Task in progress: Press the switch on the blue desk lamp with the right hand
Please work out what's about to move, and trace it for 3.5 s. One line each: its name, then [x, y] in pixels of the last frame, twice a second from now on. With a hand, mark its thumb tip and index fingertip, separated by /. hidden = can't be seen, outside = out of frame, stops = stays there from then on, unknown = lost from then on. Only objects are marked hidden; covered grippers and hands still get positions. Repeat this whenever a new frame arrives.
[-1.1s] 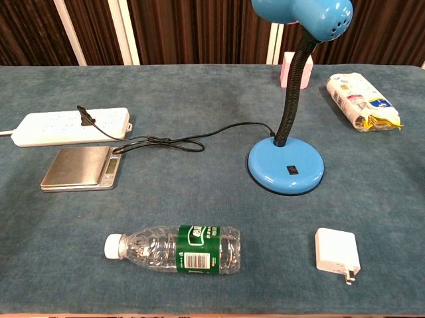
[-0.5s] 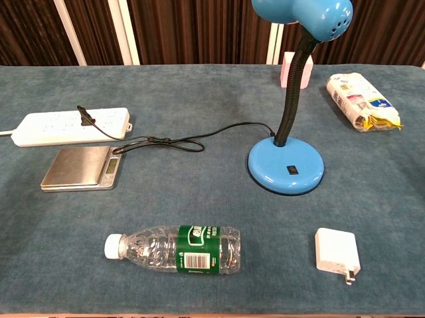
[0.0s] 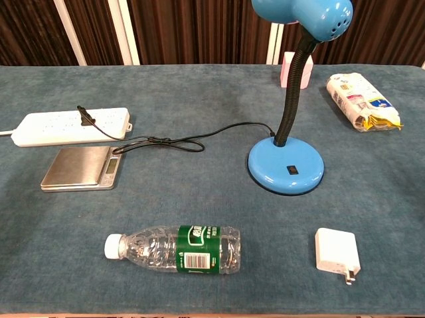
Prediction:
right robot hand: outside [424, 189]/[390, 134] [362, 203]/[326, 151] [333, 208]/[299, 161] [325, 212]/[290, 168] [326, 216]/[290, 172] [371, 179]/[340, 120] outside

